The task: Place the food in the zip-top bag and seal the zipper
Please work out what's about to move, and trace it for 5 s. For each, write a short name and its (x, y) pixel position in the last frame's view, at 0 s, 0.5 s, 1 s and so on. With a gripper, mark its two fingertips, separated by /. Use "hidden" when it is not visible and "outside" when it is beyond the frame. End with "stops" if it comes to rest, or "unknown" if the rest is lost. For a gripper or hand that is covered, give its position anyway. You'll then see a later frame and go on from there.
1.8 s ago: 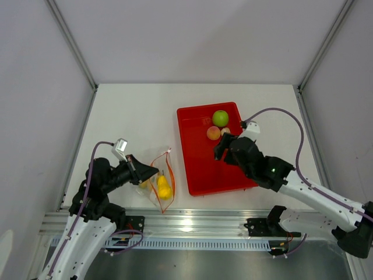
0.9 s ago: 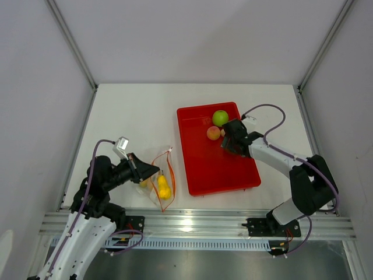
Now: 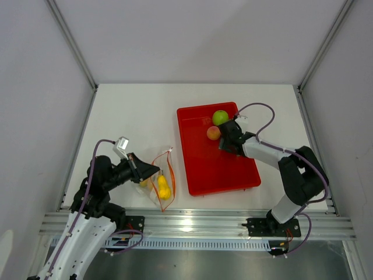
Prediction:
brown kiwi: (232, 150) (218, 149) (189, 175) (166, 185) (159, 186) (159, 182) (161, 177) (162, 171) (161, 167) (159, 165) (159, 163)
yellow lemon: (165, 192) (164, 194) (163, 195) (162, 196) (160, 199) (162, 200) (164, 201) (165, 202) (164, 203) (164, 201) (164, 200)
robot's right gripper: (224, 146)/(237, 149) (217, 147)/(231, 147) (184, 181)/(194, 170) (164, 193)/(172, 179) (157, 194)/(165, 180) (157, 188)/(166, 174) (157, 188)/(169, 172) (161, 186)/(173, 170) (186, 154)/(203, 146) (224, 128)/(240, 132) (221, 122)/(233, 128)

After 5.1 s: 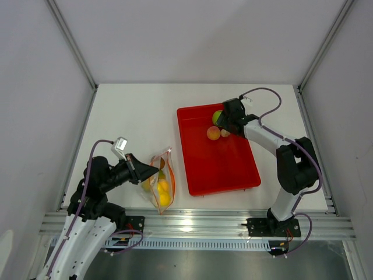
clear zip-top bag with orange zipper: (158, 181) (158, 181) (158, 181) (158, 181) (157, 180) (158, 178) (159, 176) (159, 175) (160, 173) (161, 174) (163, 176)
brown kiwi: (159, 163) (159, 163) (159, 161) (159, 161) (159, 160) (157, 158) (156, 156) (156, 155) (156, 153) (156, 153) (162, 156)
white garlic bulb: (226, 132) hidden hidden hidden hidden (207, 142) (188, 165) (172, 180) hidden (170, 187) (170, 187)
yellow lemon: (164, 199) (164, 199) (163, 199) (162, 199) (162, 199) (163, 196) (164, 195) (166, 192) (167, 191) (166, 193) (166, 195)
robot's left gripper: (158, 169)/(158, 169) (158, 169)/(158, 169) (158, 170)/(158, 170) (157, 171)/(157, 171) (156, 170)/(156, 170) (160, 167)/(160, 167) (162, 165)/(162, 165) stops
robot's right gripper: (221, 123)/(233, 129) (220, 127)/(231, 134) (221, 131)/(230, 136) (224, 131)/(228, 133) (225, 138)/(230, 140) (213, 140)/(219, 141) (185, 171)/(189, 168) (172, 185)/(176, 181) (164, 186)/(175, 176) (172, 167)/(185, 159) (203, 142)/(217, 140)

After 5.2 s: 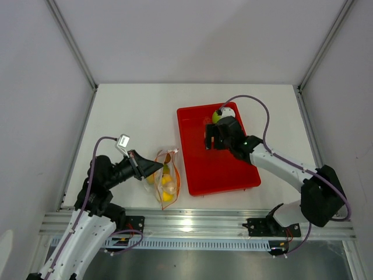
brown kiwi: (165, 158) (165, 158) (165, 158) (165, 158) (165, 158) (165, 158) (165, 158) (164, 156) (163, 157) (155, 160) (154, 160)
peach: (211, 135) (211, 135) (211, 135) (211, 135) (207, 143) (191, 171) (178, 189) (167, 192) (164, 183) (167, 172) (167, 168)
robot's right gripper: (206, 141)/(222, 140) (203, 134)/(218, 133) (205, 135)/(217, 134) (205, 135)/(216, 134) (202, 144)/(214, 141) (187, 178)/(194, 168) (175, 198)/(180, 186) (164, 198)/(170, 186) (160, 188)/(168, 178) (161, 179)/(172, 168) (164, 179)/(178, 166)

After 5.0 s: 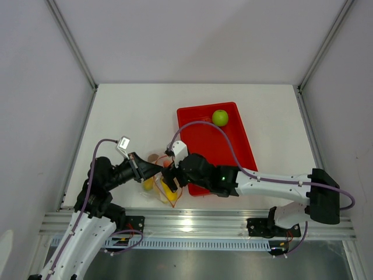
green apple: (220, 118) (220, 118) hidden hidden hidden (220, 118) (219, 119) (219, 119) (214, 127) (202, 161) (181, 198)
yellow lemon: (170, 194) (167, 197) (166, 197) (166, 197) (166, 196) (166, 195) (166, 195) (166, 195) (163, 199) (160, 200) (160, 201)
robot's right gripper: (163, 180)/(176, 167) (180, 164)/(196, 153) (209, 131)/(227, 130) (206, 123)/(225, 122) (212, 125)/(230, 123) (214, 122)/(231, 120) (211, 119)/(229, 118) (210, 119)/(225, 118) (205, 123)/(221, 120) (198, 163)/(211, 152) (178, 207)/(185, 192)

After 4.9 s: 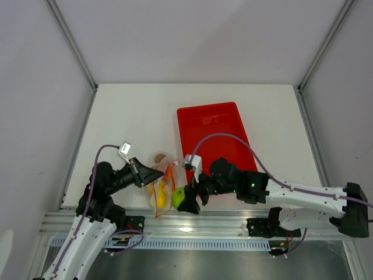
clear zip-top bag with orange zipper: (162, 183) (163, 183) (165, 181) (165, 180) (165, 180) (165, 181) (164, 182) (160, 185) (163, 184) (162, 191) (160, 191)
brown kiwi: (160, 159) (167, 159) (171, 157) (171, 155) (173, 157) (175, 159) (175, 160) hidden (171, 159) (175, 171) hidden
white garlic bulb: (167, 190) hidden hidden hidden hidden hidden hidden hidden hidden (173, 197) (171, 197)
peach: (166, 172) (168, 171) (170, 170) (170, 169) (170, 171) (170, 174) (169, 174) (167, 178) (171, 173) (173, 184) (172, 183)
green apple: (182, 198) (172, 191) (165, 187) (164, 187) (165, 189) (164, 192) (164, 193) (164, 193) (163, 191) (162, 185) (160, 184)
robot's left gripper: (163, 173)/(163, 173) (163, 172)/(163, 172) (163, 171)/(163, 171) (163, 171)/(163, 171) (163, 171)/(163, 171) (163, 171)/(163, 171) (163, 171)/(163, 171) (163, 171)/(163, 171) (158, 170)/(158, 170) (152, 172)/(152, 172) (156, 173)/(156, 173)
robot's right gripper: (178, 207)/(185, 192) (163, 198)/(172, 185) (156, 194)/(168, 183) (156, 192)/(171, 180) (160, 193)/(175, 180) (171, 180)/(183, 172) (169, 179)/(176, 174) (169, 176)/(170, 175) (175, 170)/(175, 170) (177, 176)/(177, 176) (171, 179)/(171, 179)

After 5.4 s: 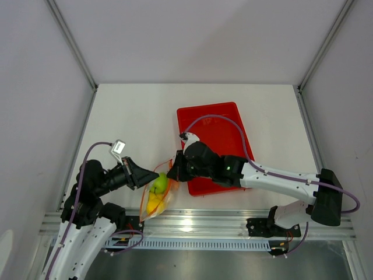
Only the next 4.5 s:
clear zip-top bag with orange zipper: (160, 191) (160, 187) (161, 186) (164, 183) (167, 182) (168, 185) (168, 192) (166, 207) (164, 217) (163, 219)
brown kiwi: hidden hidden hidden (171, 155) (167, 156) (166, 162) (166, 170) (168, 185) (168, 195) (166, 195)
white garlic bulb: (169, 197) (169, 193) (168, 191) (169, 187) (172, 184) (173, 185) (174, 194) (173, 211) (173, 222) (171, 223)
peach: (172, 181) (172, 178) (172, 175) (172, 173) hidden hidden (172, 177) (173, 193) (173, 204) (172, 204)
green apple: (159, 183) (158, 181) (158, 179) (159, 178) (160, 179) (162, 180) (162, 187) (160, 202) (159, 212) (158, 212)
yellow lemon: (154, 207) (156, 204) (159, 203) (163, 200) (168, 199) (170, 200) (170, 210) (167, 228) (164, 241) (163, 242)
robot's left gripper: (157, 174)/(158, 174) (155, 175)/(160, 177) (155, 176)/(162, 180) (157, 177)/(164, 180) (161, 178)/(161, 178) (160, 179)/(160, 179) (161, 186)/(161, 186) (160, 199)/(160, 199) (157, 210)/(157, 210) (156, 212)/(156, 212)
robot's right gripper: (168, 175)/(168, 175) (165, 168)/(165, 168) (163, 167)/(163, 167) (159, 165)/(159, 165) (158, 166)/(159, 166) (160, 162)/(175, 166) (179, 162)/(189, 154) (187, 186)/(183, 170) (182, 186)/(175, 170) (171, 177)/(162, 164)

